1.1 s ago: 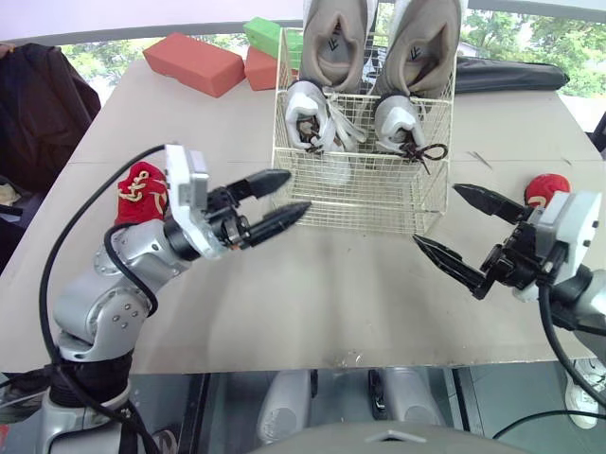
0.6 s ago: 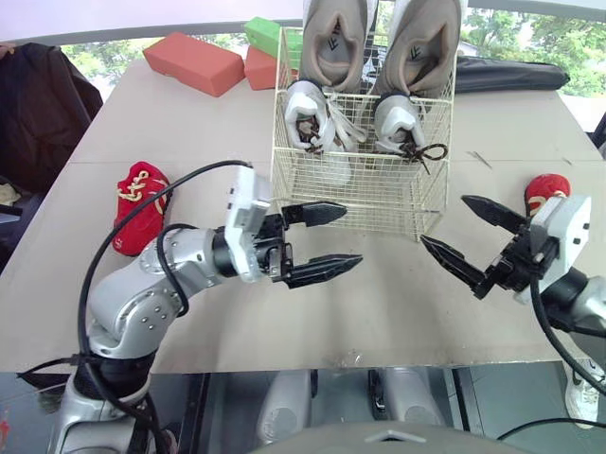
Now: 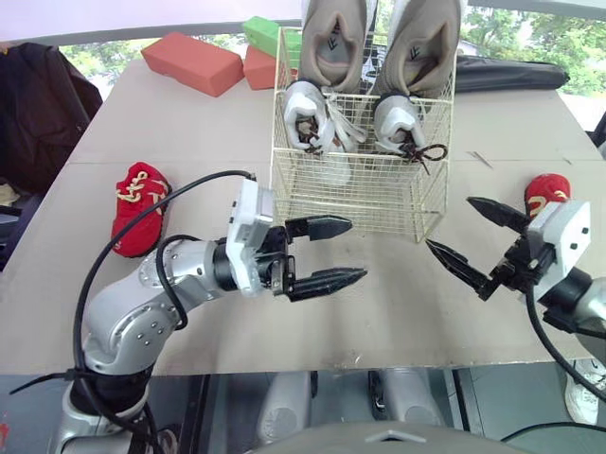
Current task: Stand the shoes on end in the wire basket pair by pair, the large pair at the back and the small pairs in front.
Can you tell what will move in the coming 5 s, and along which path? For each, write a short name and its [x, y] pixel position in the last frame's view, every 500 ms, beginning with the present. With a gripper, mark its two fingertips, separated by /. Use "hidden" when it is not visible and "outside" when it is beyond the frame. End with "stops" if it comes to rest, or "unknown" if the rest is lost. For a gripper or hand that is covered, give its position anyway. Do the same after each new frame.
small red shoe with yellow laces: [549, 211] [549, 211] [549, 211] [555, 205] [478, 240] [402, 275] [365, 267] [375, 193] [389, 130] [404, 136] [416, 152]
left gripper: [352, 224]/[367, 271] [368, 214]/[379, 271] [372, 212]/[383, 269] [370, 203]/[384, 260] [368, 218]/[377, 266] [366, 233]/[370, 271] [360, 249]/[358, 269] [361, 192]/[362, 203] [362, 133]/[372, 147] [337, 152]/[357, 177] [308, 197]/[330, 234]
right gripper: [467, 199]/[426, 240] [540, 207]/[502, 220] [552, 212]/[526, 230] [551, 204]/[537, 218] [495, 228]/[485, 233] [439, 252]/[433, 249] [411, 247]/[392, 217] [408, 183]/[379, 172] [401, 130]/[378, 152] [414, 132]/[400, 147] [435, 149]/[421, 166]

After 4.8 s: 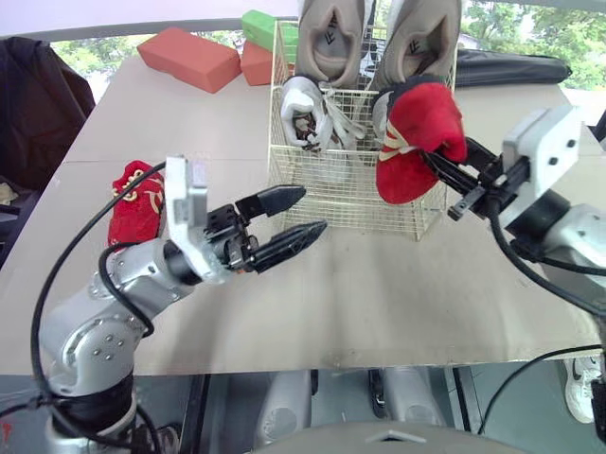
small red shoe with yellow laces: [419, 139] [415, 169] [416, 184] [416, 184] [416, 184] [416, 184] [418, 184] [426, 186] stops
small red shoe with yellow laces: [138, 210] [138, 210] [138, 210] [138, 210] [138, 210] [141, 211] [160, 188] [201, 75] [321, 119] [327, 156] [330, 179]
left gripper: [306, 190]/[328, 223] [291, 200]/[315, 233] [227, 203]/[249, 222] [134, 210]/[143, 215] [111, 210]/[118, 210] [117, 207]/[122, 206] [150, 202]/[151, 200] [199, 99]/[196, 104] [291, 132]/[300, 144] [286, 170]/[310, 192] [282, 192]/[316, 221]
right gripper: [437, 131]/[419, 151] [438, 173]/[419, 197] [437, 193]/[414, 243] [420, 190]/[416, 269] [417, 207]/[417, 287] [422, 207]/[420, 286] [414, 200]/[408, 279] [419, 186]/[403, 257] [433, 193]/[411, 257] [448, 210]/[425, 270] [457, 220]/[433, 278]

